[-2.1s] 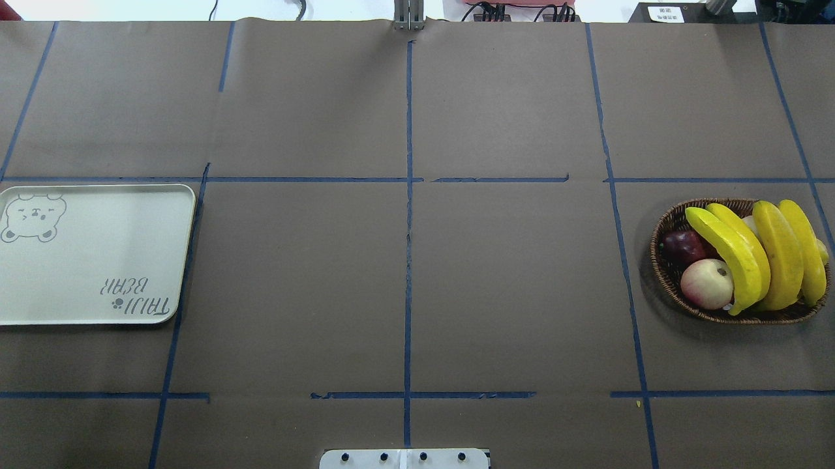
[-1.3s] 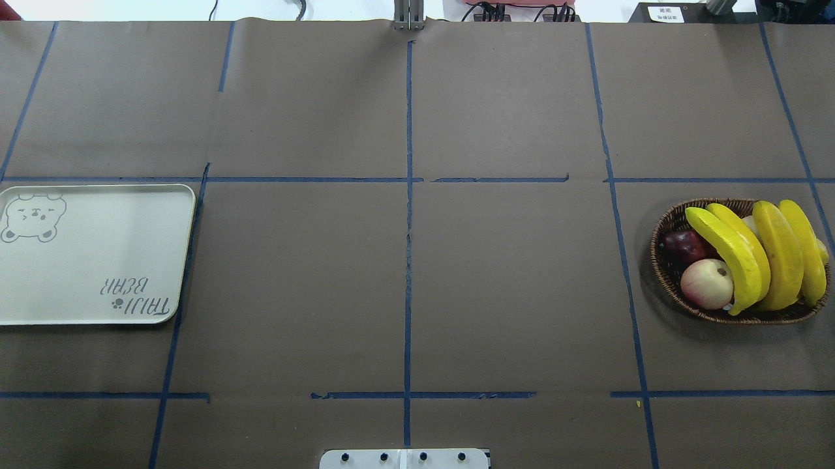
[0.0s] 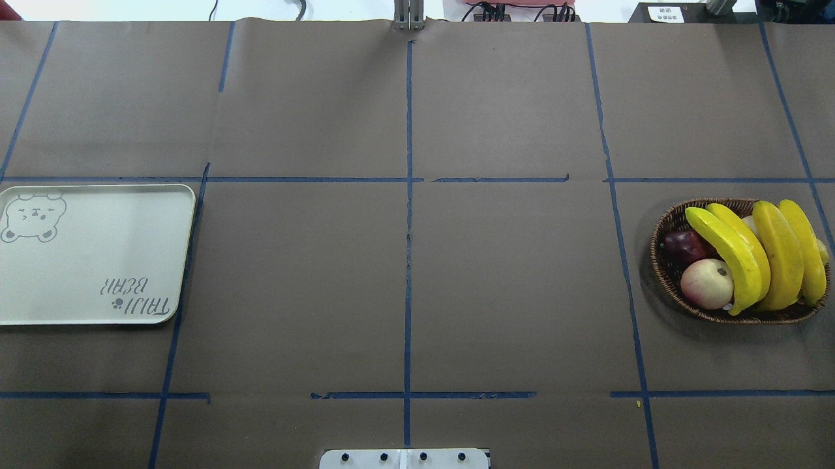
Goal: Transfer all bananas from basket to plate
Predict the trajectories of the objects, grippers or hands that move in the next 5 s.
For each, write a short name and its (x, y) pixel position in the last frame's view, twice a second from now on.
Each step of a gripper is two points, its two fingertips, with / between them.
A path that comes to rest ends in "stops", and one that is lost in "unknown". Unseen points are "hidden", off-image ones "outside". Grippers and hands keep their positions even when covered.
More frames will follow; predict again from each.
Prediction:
bright yellow banana: (729, 257) (729, 257) (729, 257) (729, 257) (729, 257) (729, 257) (729, 257) (729, 257) (729, 256) (733, 251) (701, 237)
robot's right gripper: outside outside (831, 141)/outside (779, 177)/(829, 173) (748, 223)/(796, 213) (731, 244)/(770, 237) (730, 258)/(765, 251) (725, 268)/(760, 260) (723, 271)/(756, 264) (732, 268)/(749, 265) (737, 252)/(754, 248)

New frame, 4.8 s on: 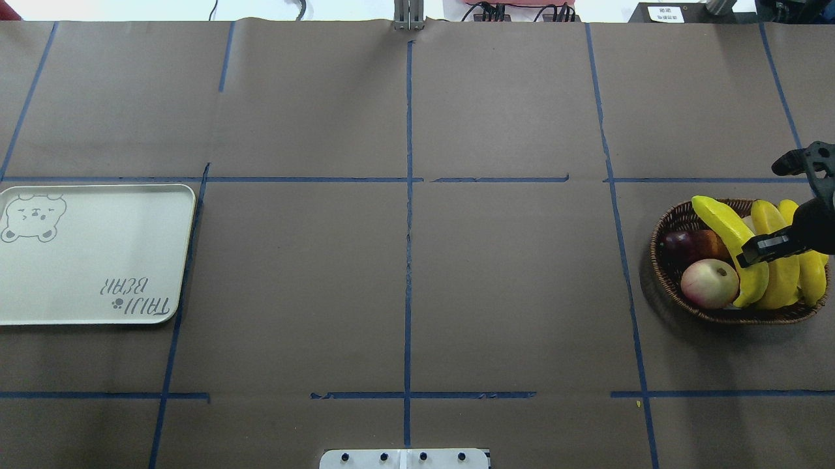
bright yellow banana: (737, 248) (654, 222) (570, 196) (487, 171) (428, 173) (392, 203) (374, 219) (374, 220) (376, 221) (376, 220) (307, 207)
robot's left gripper: outside outside outside (62, 133)/(102, 112) (174, 134)/(204, 92) (267, 161)/(297, 113) (343, 174)/(375, 128) (371, 194)/(403, 150) (382, 189)/(400, 165) (384, 186)/(396, 170) (330, 161)/(342, 147)
robot's right gripper: (739, 261)/(756, 257) (701, 225)/(717, 223) (570, 192)/(588, 192) (478, 182)/(497, 184) (420, 193)/(438, 197) (386, 228)/(404, 231) (370, 242)/(389, 245) (369, 242)/(388, 245) (369, 241)/(388, 244) (361, 236)/(399, 244) (371, 216)/(422, 228)

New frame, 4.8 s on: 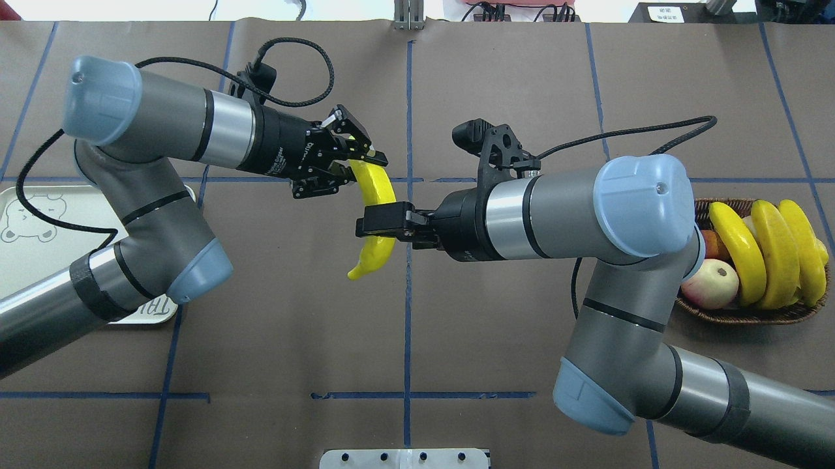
bright yellow banana: (374, 218) (217, 194) (117, 195) (57, 213) (20, 229) (27, 238) stops
robot's left gripper: (370, 177)/(382, 161) (245, 144)/(257, 132) (92, 164)/(106, 159) (32, 186)/(50, 182) (14, 198)/(33, 194) (1, 205)/(40, 198) (2, 198)/(54, 189) (18, 190)/(70, 179) (46, 190)/(97, 176) (67, 195)/(117, 180) (69, 194)/(118, 180)
robot's right gripper: (360, 227)/(412, 239) (408, 196)/(457, 211) (490, 174)/(539, 184) (538, 189)/(591, 187) (555, 188)/(607, 185) (561, 185)/(614, 183) (617, 196)/(669, 189) (704, 222)/(758, 213) (752, 247)/(807, 244) (761, 254)/(813, 252) (767, 258)/(810, 258)

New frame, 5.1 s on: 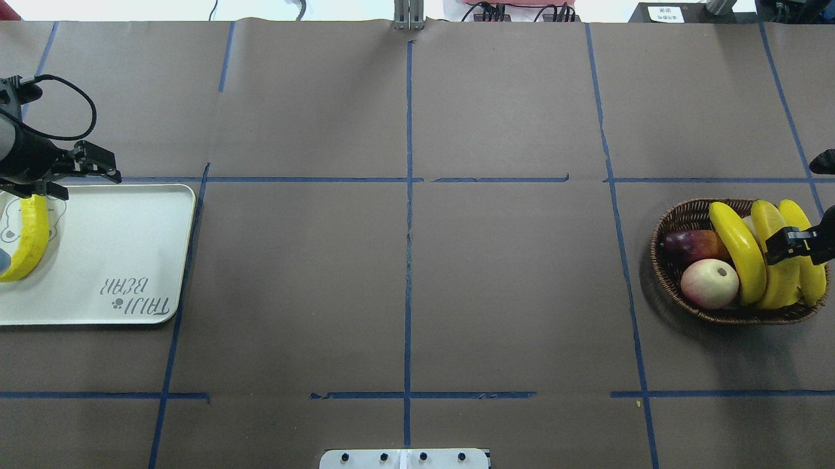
thick darker yellow banana: (778, 255) (778, 255) (778, 255) (778, 255) (779, 252) (810, 229) (727, 163) (619, 173) (507, 203) (423, 226) (416, 231)
robot's left gripper: (69, 194)/(118, 179) (69, 193)/(118, 178) (68, 193)/(118, 178) (69, 193)/(118, 178) (70, 194)/(119, 179) (69, 194)/(118, 179) (76, 191)/(125, 175) (155, 163)/(197, 136) (261, 157)/(298, 121) (340, 180)/(374, 133) (399, 202)/(433, 156)
robot's right gripper: (768, 259)/(809, 258) (768, 260)/(810, 259) (764, 263)/(806, 262) (765, 265)/(802, 264) (771, 263)/(794, 263) (817, 233)/outside (750, 173)/(773, 173) (553, 181)/(575, 182) (458, 229)/(479, 228) (413, 248)/(435, 246) (404, 253)/(427, 251)

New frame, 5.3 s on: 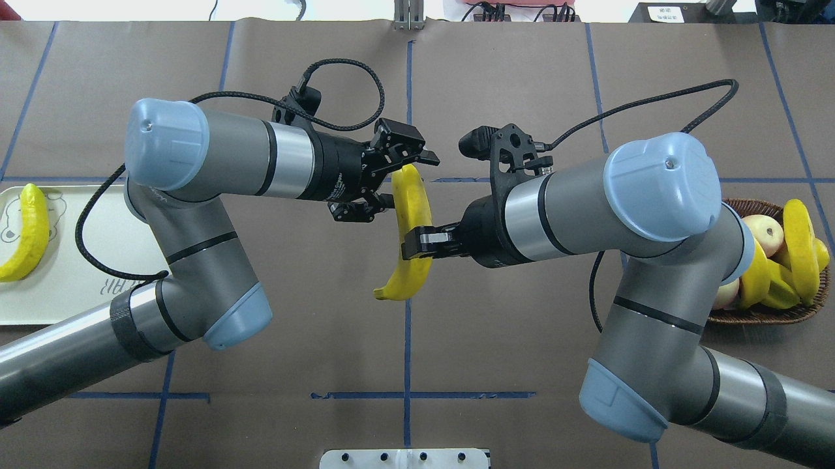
thick darker yellow banana: (411, 234) (410, 238) (403, 230) (280, 204) (177, 219) (62, 257) (55, 258) (61, 257) stops
robot's left gripper: (411, 199)/(434, 171) (414, 196)/(429, 179) (399, 185)/(412, 169) (277, 162)/(291, 149) (120, 199)/(136, 192) (70, 218)/(87, 213) (51, 221)/(74, 217) (36, 219)/(85, 210) (45, 211)/(93, 199) (59, 200)/(108, 185) (64, 198)/(112, 183)
robot's right gripper: (404, 253)/(427, 251) (402, 250)/(426, 249) (394, 243)/(448, 245) (453, 206)/(504, 214) (541, 172)/(592, 180) (597, 178)/(650, 176) (609, 179)/(661, 177) (651, 190)/(702, 181) (724, 219)/(774, 204) (777, 241)/(830, 224) (793, 245)/outside

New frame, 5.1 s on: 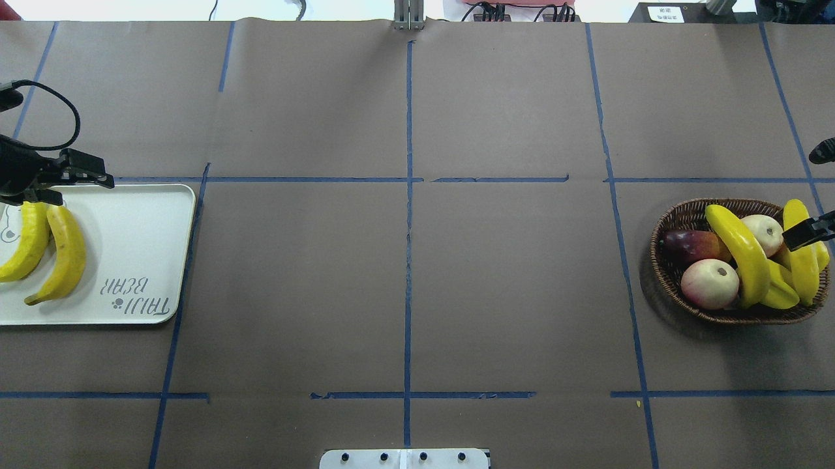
slim yellow banana: (801, 251) (801, 251) (802, 250) (802, 249) (803, 246) hidden hidden (702, 146) (550, 171) (426, 212) (406, 215)
robot's left gripper: (64, 198)/(112, 183) (64, 198)/(113, 183) (64, 198)/(113, 183) (65, 198)/(114, 183) (68, 195)/(116, 180) (69, 195)/(117, 181) (71, 196)/(119, 181) (106, 178)/(149, 154) (200, 169)/(234, 129) (278, 190)/(310, 145) (354, 209)/(389, 165)
robot's right gripper: (793, 246)/outside (785, 254)/outside (783, 262)/outside (782, 265)/(830, 249) (793, 264)/(816, 256) outside (810, 201)/(832, 196) (669, 158)/(688, 159) (491, 201)/(511, 203) (400, 241)/(421, 240) (385, 242)/(406, 241)

